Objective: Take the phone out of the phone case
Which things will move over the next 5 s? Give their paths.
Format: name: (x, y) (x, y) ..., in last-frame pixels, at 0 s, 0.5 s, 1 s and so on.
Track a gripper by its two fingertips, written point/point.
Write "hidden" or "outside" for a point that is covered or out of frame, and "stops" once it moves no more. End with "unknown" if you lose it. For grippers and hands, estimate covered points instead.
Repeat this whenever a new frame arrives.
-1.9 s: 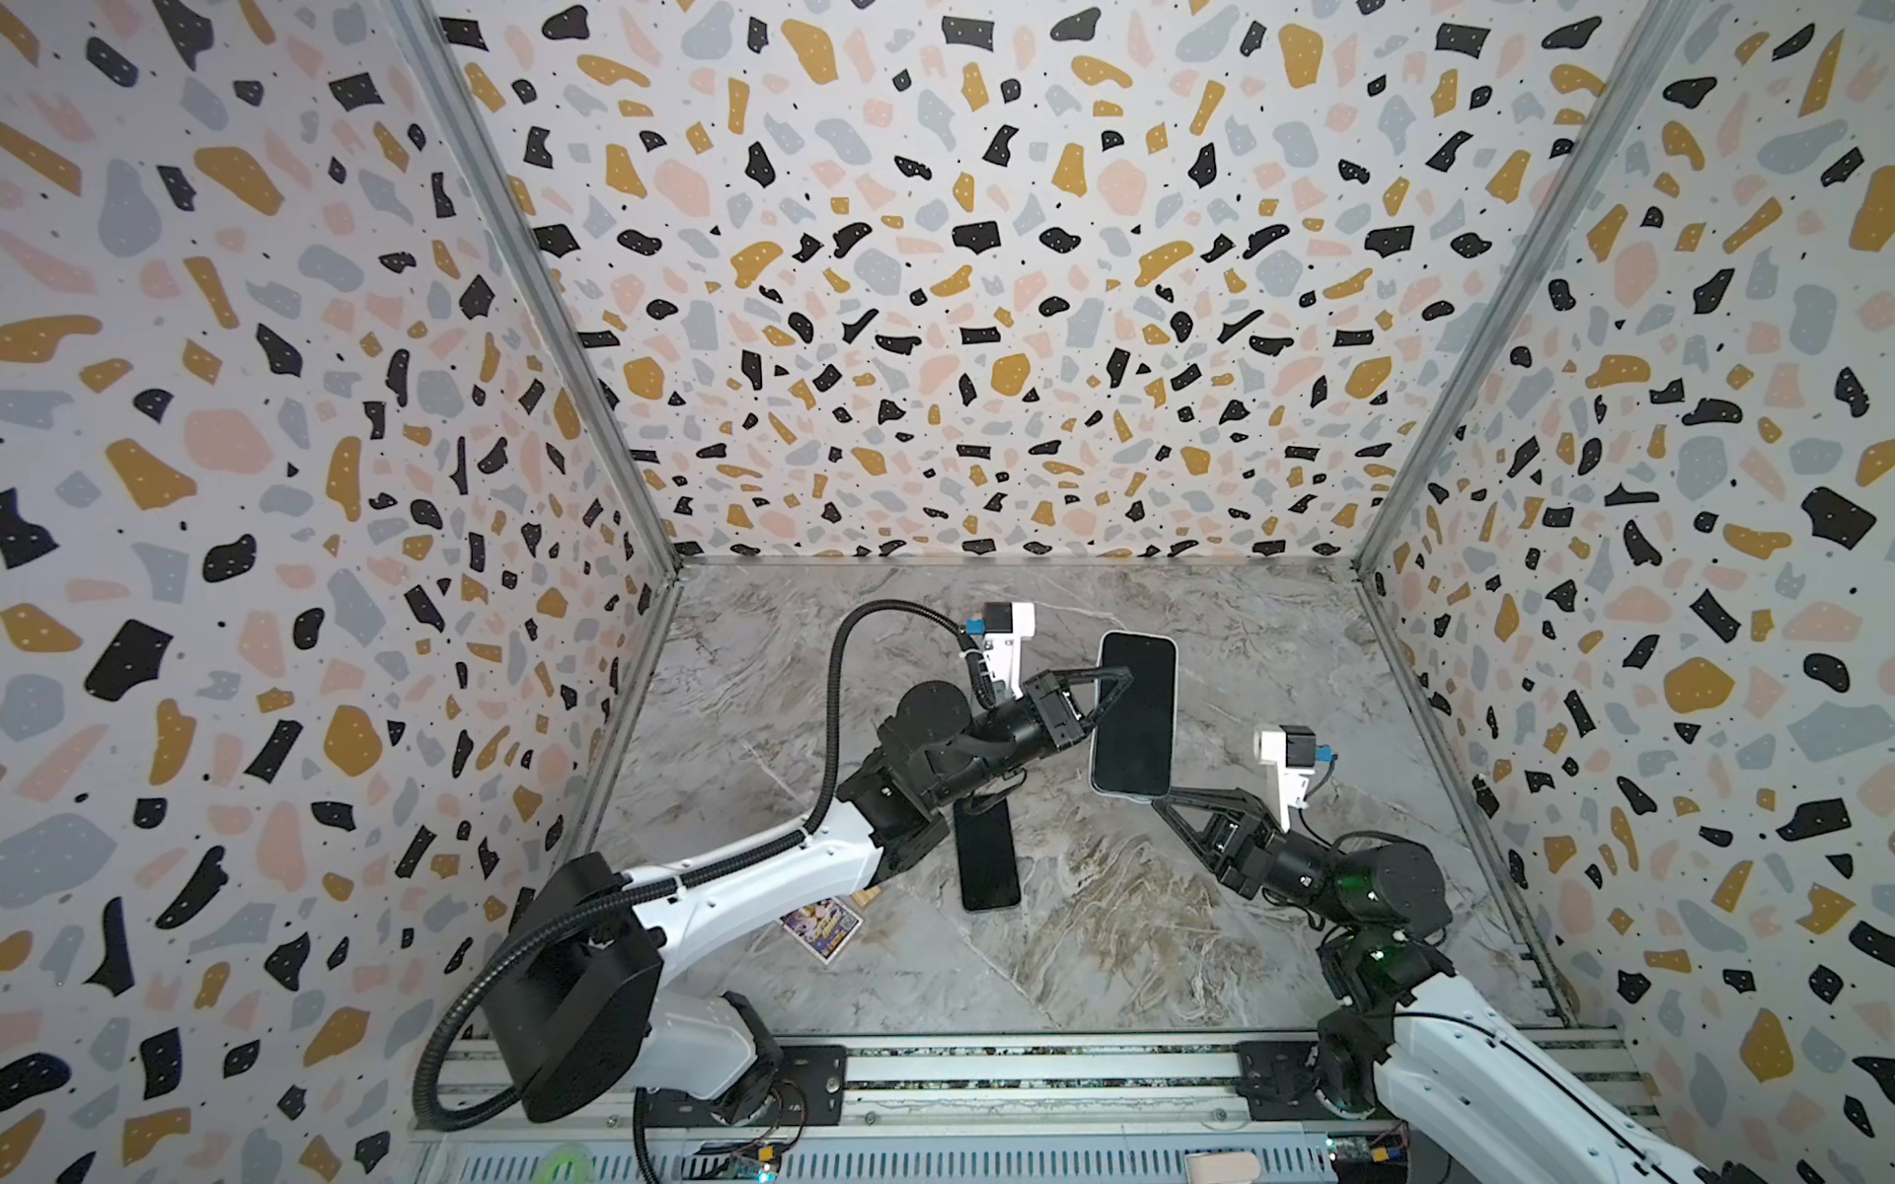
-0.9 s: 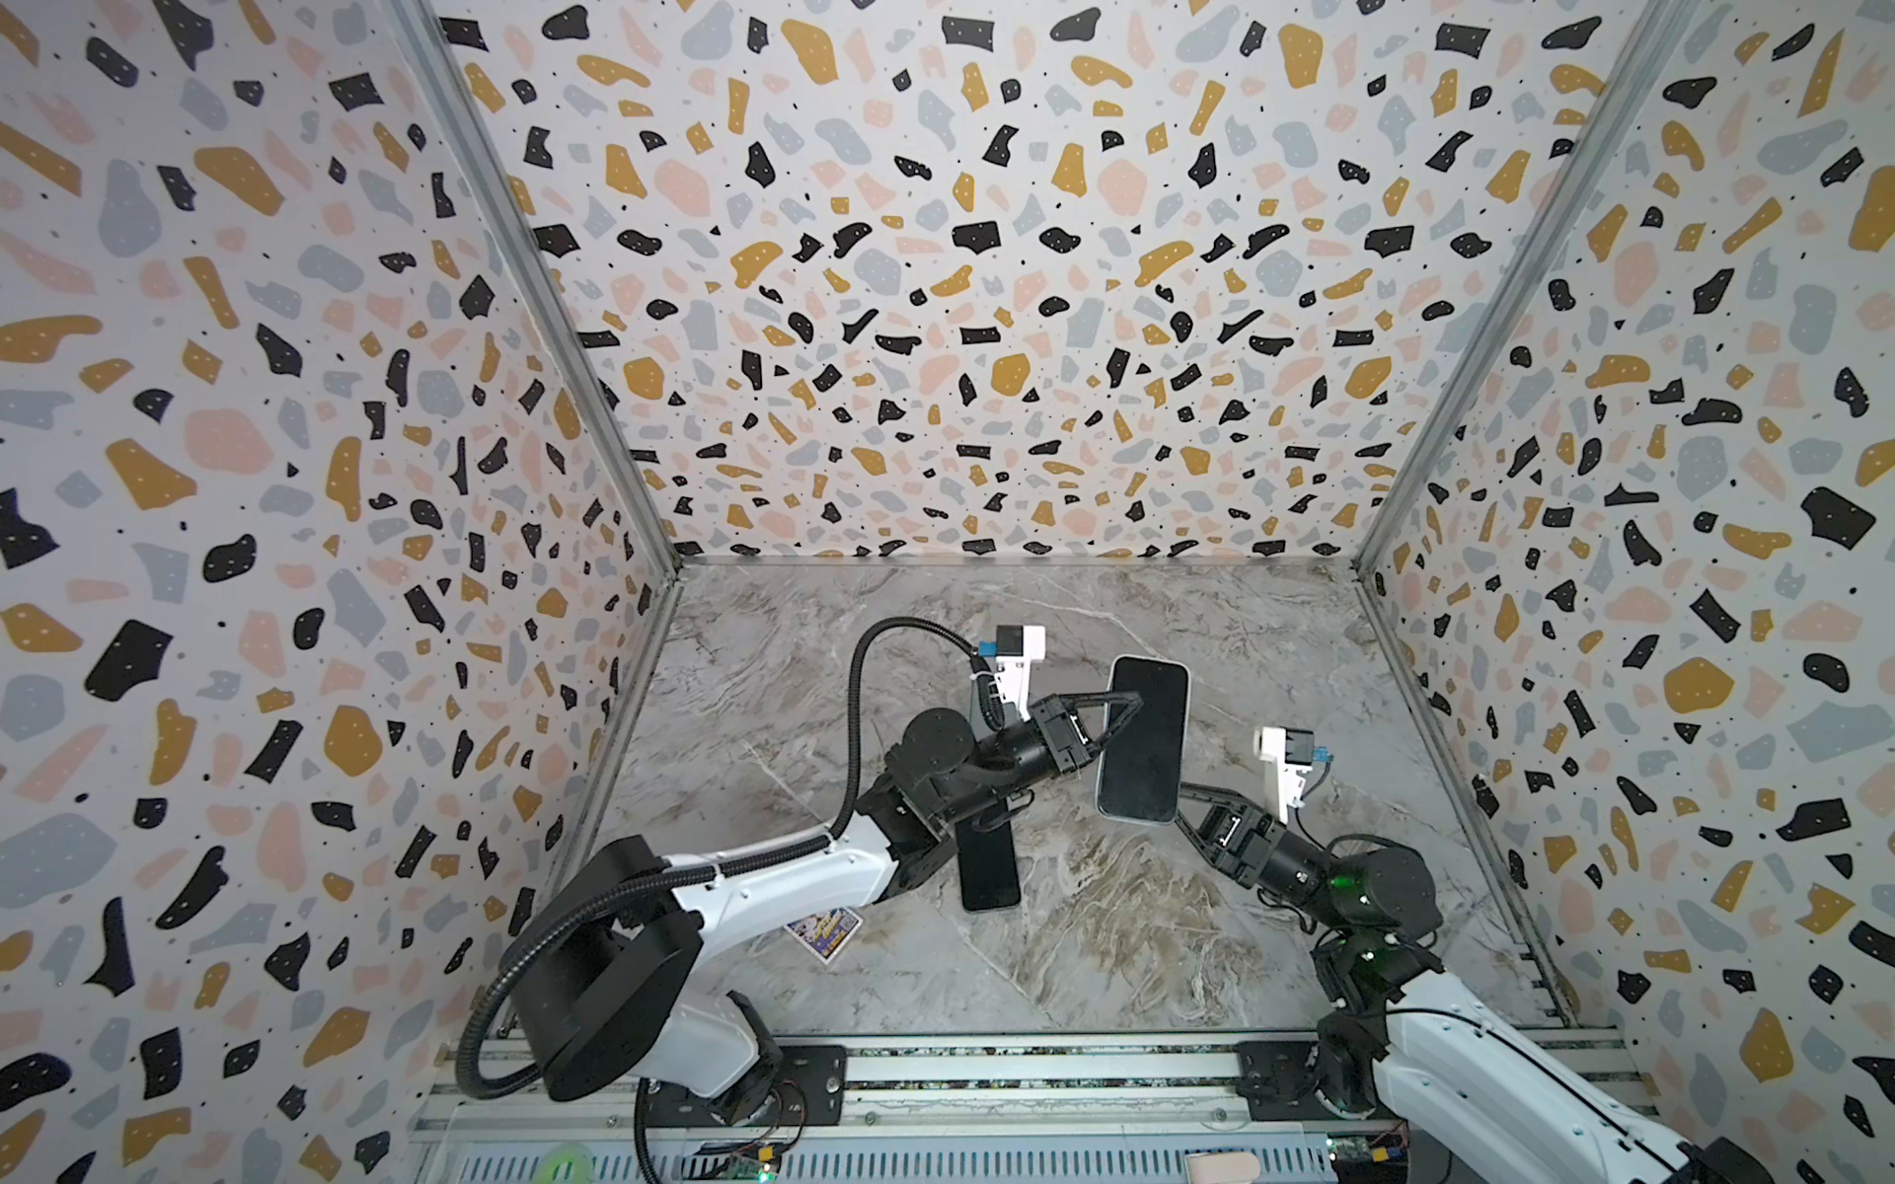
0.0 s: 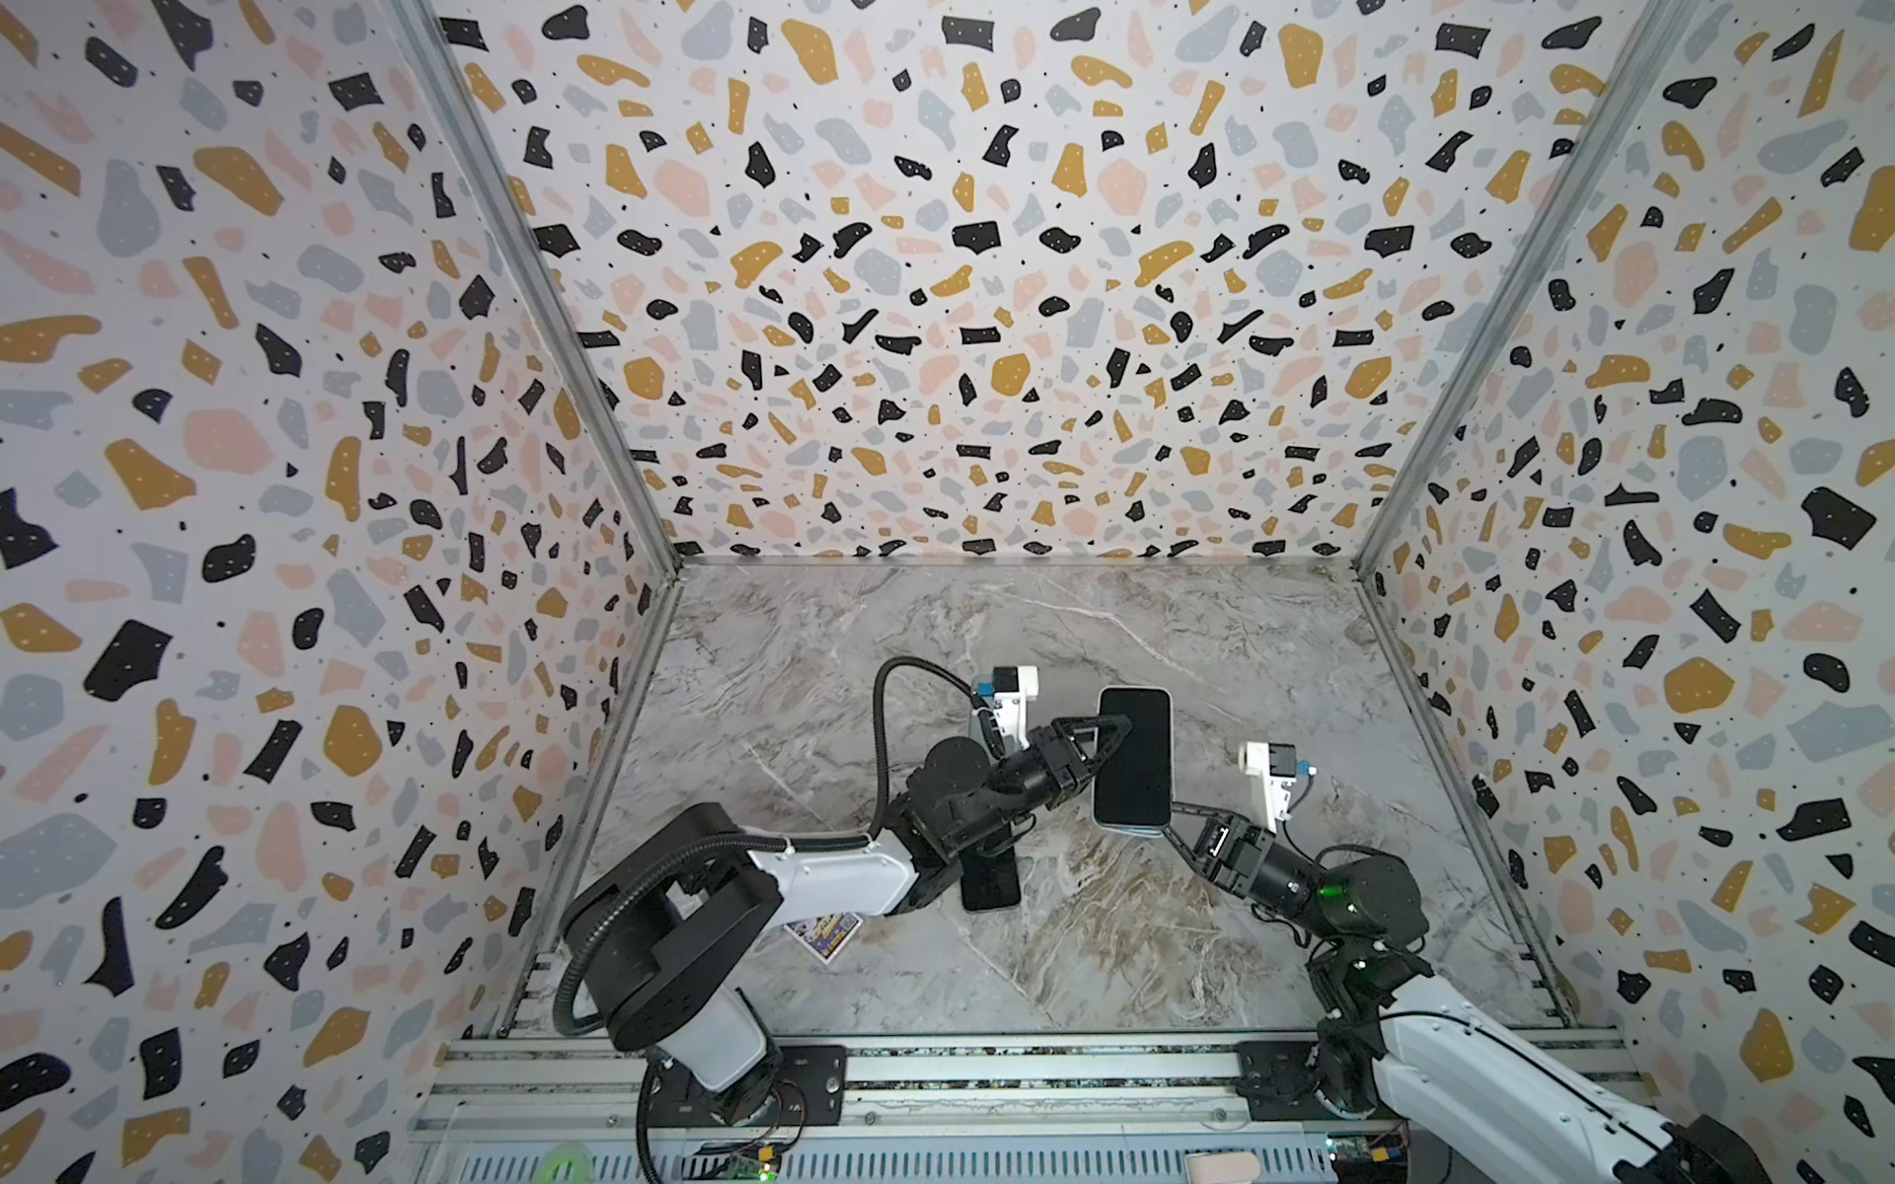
robot's left gripper: (1120, 737)/(1129, 726) (1109, 737)/(1127, 715) (1049, 723)/(1089, 704) (1031, 686)/(1114, 733) (1100, 797)/(1138, 874) (1139, 800)/(1164, 870) (1142, 781)/(1161, 845) (1144, 772)/(1158, 832) (1156, 765)/(1169, 826) (1158, 769)/(1164, 815) (1169, 773)/(1170, 801)

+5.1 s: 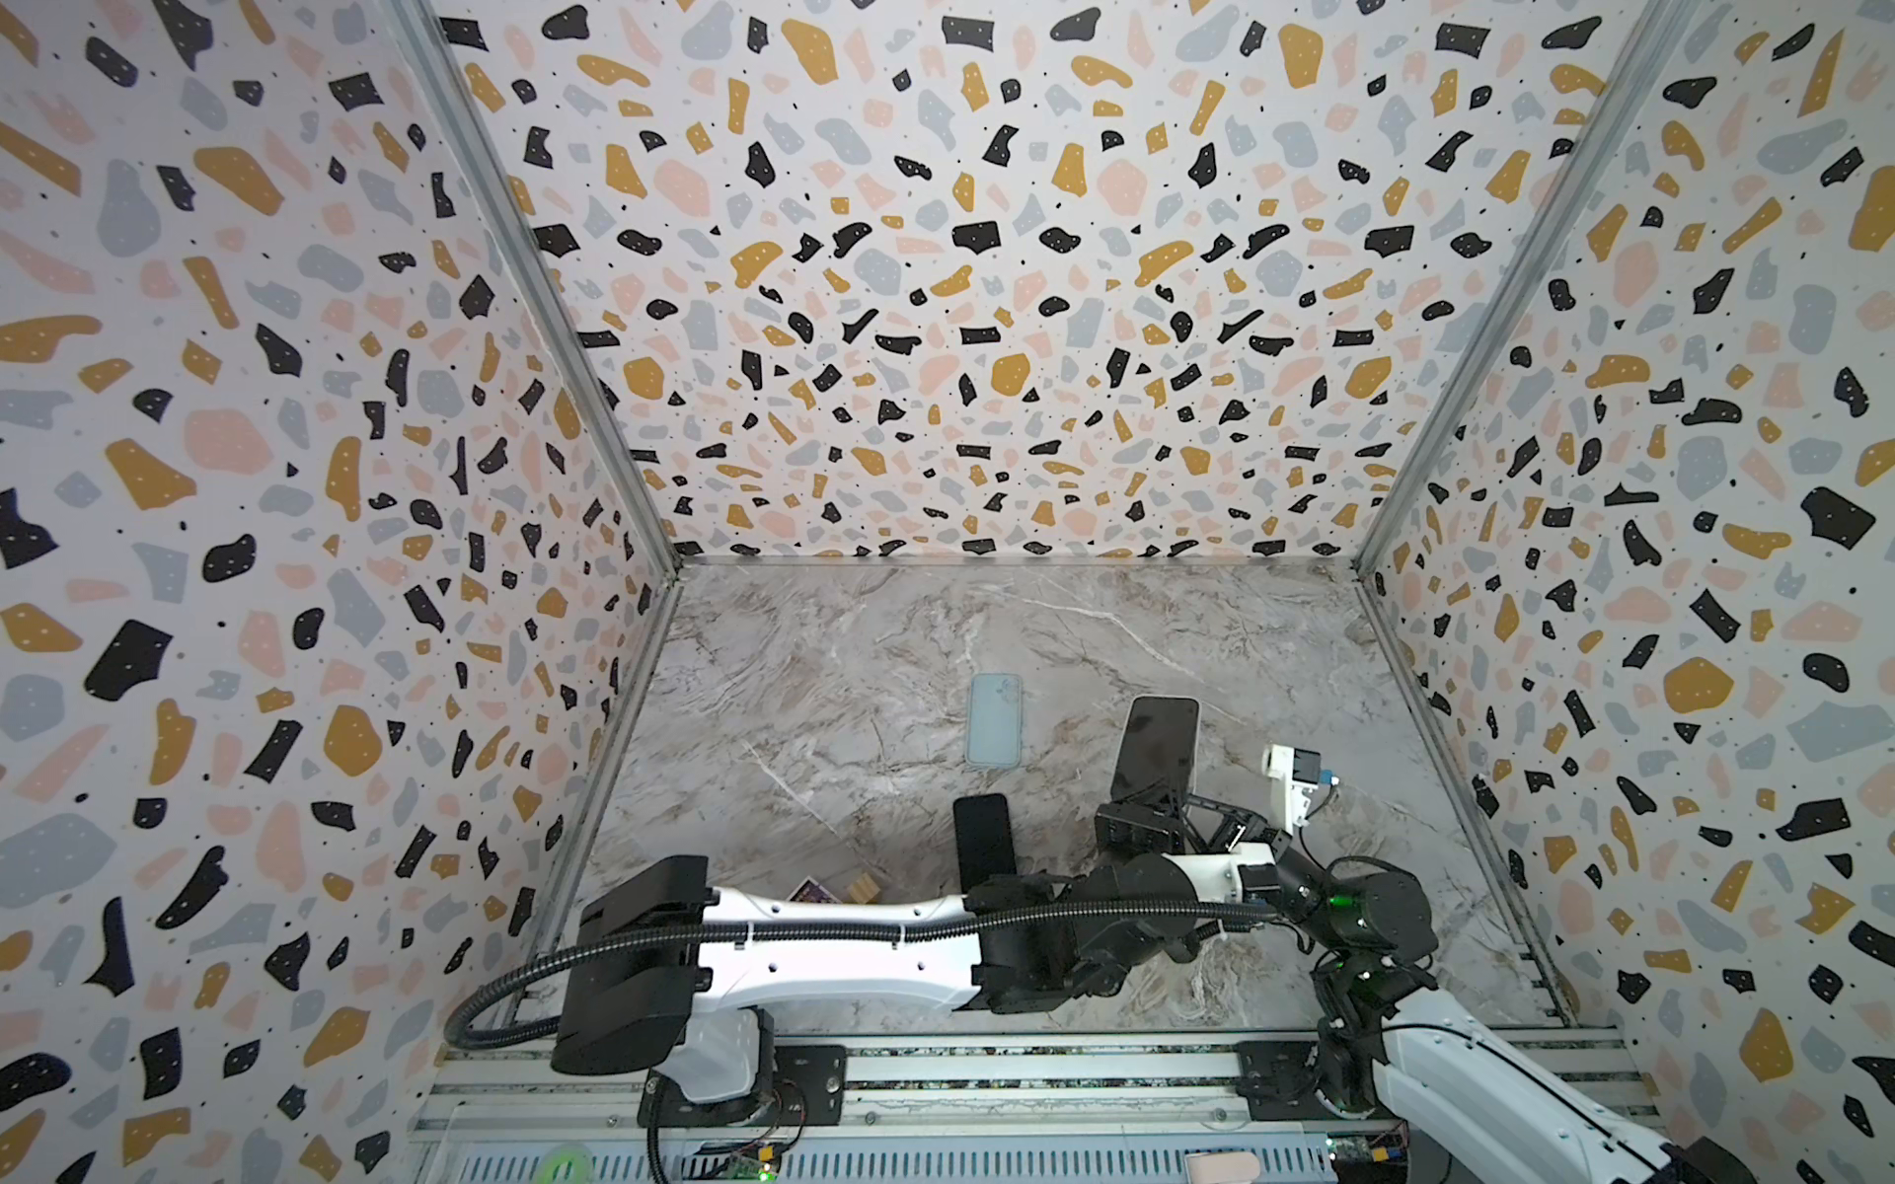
black phone: (1152, 764) (1137, 768) (1122, 768) (1106, 790) (1101, 827) (1104, 867) (1107, 883) (1103, 870) (1095, 855) stops
light blue phone case: (1152, 767) (1139, 771) (1152, 749) (1137, 719) (1112, 710) stops
robot's left gripper: (1170, 776)/(1171, 795) (1164, 778)/(1165, 784) (1139, 781)/(1141, 787) (1126, 798)/(1128, 805) (1116, 843)/(1119, 850) (1126, 879)/(1127, 885) (1129, 891)/(1130, 897) (1125, 882)/(1126, 888) (1109, 868)/(1114, 907) (1133, 845)/(1157, 926) (832, 670)/(927, 672)
robot's right gripper: (1168, 798)/(1166, 797) (1164, 796)/(1162, 796) (1152, 789)/(1152, 792) (1157, 752)/(1159, 757) (1118, 722)/(1125, 733) (1207, 634)/(1230, 669) (1211, 689)/(1234, 718) (1216, 708)/(1236, 733) (1227, 726)/(1245, 749) (1229, 731)/(1248, 755) (1316, 684)/(1367, 717)

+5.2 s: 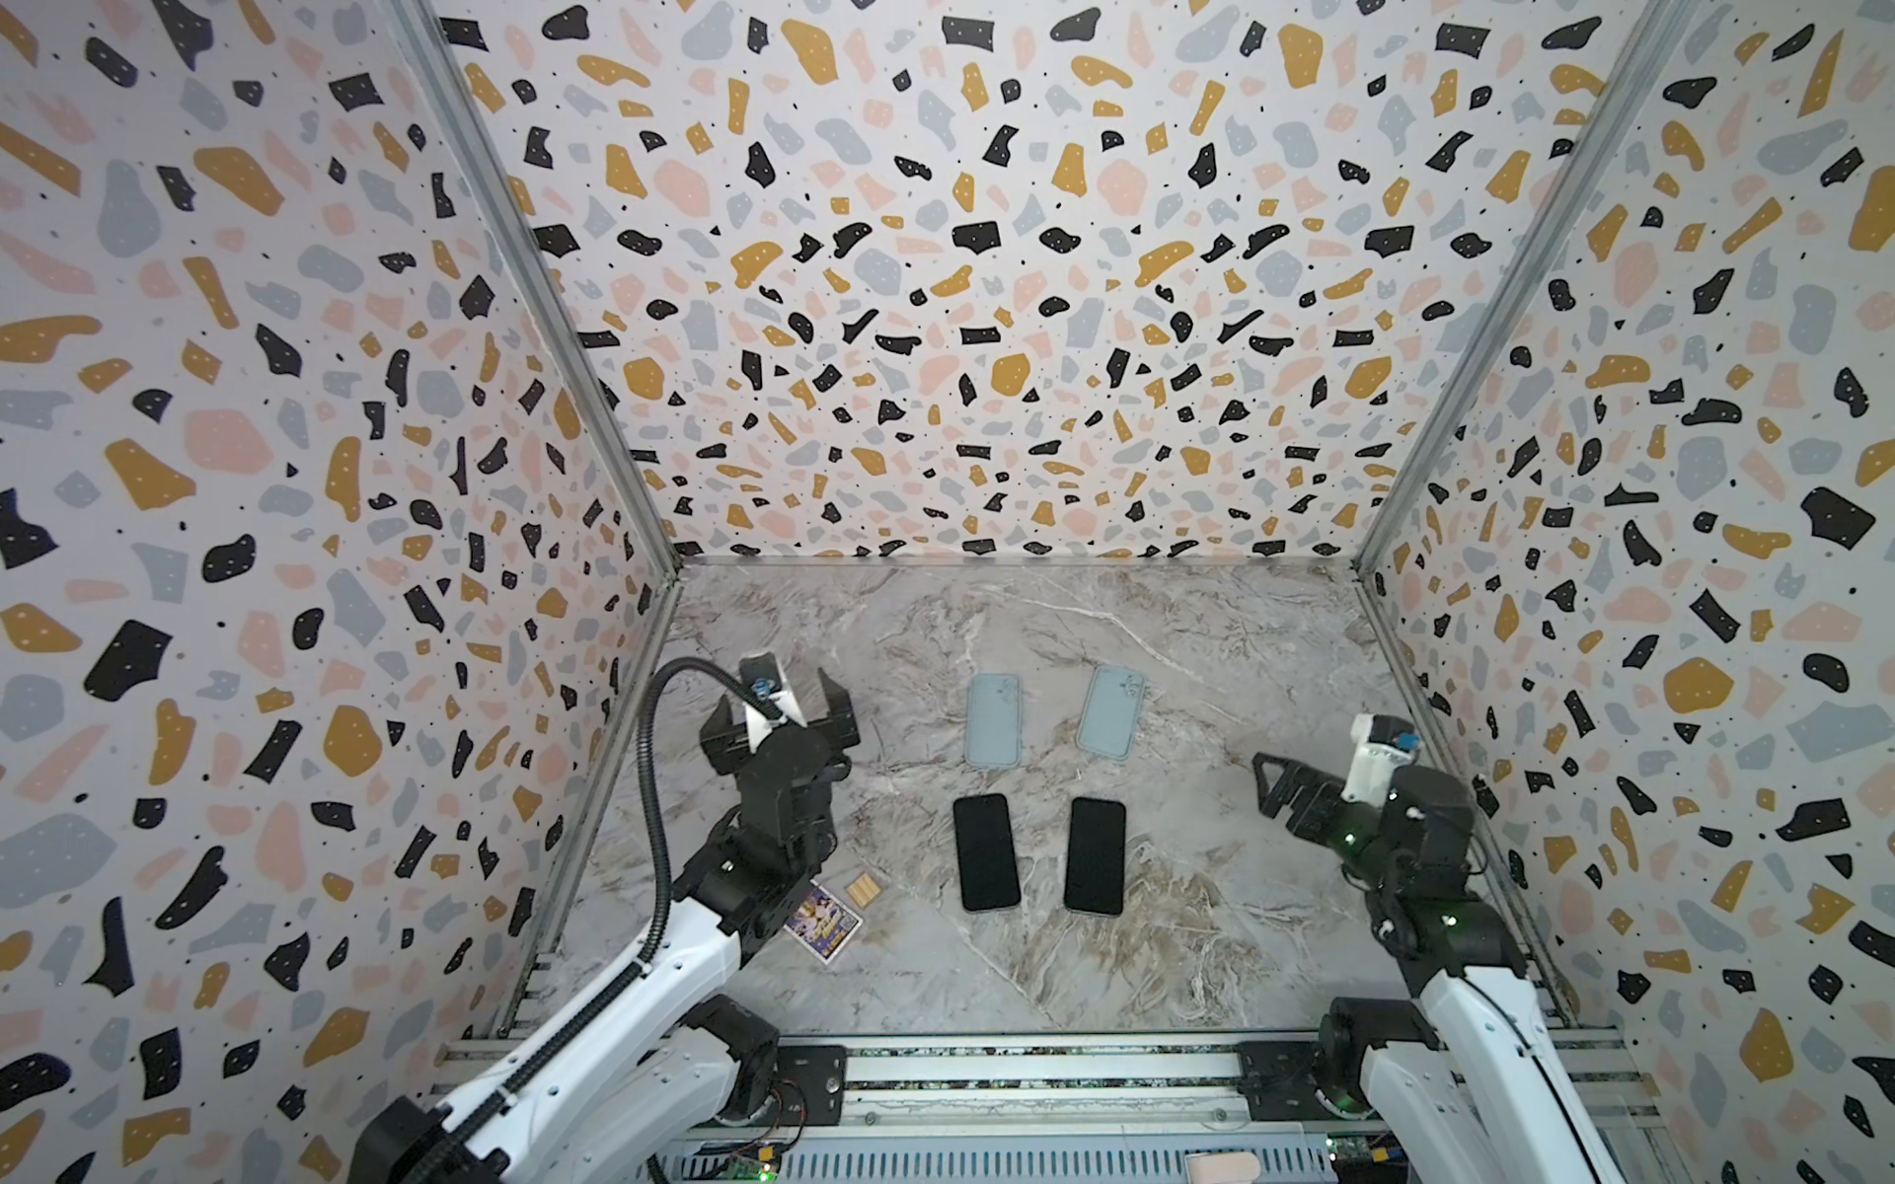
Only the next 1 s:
robot's left gripper: (729, 698)/(820, 675) (698, 784)/(782, 760) (706, 751)/(786, 731)
robot's right gripper: (1256, 758)/(1318, 781) (1231, 770)/(1313, 768) (1259, 727)/(1337, 734)

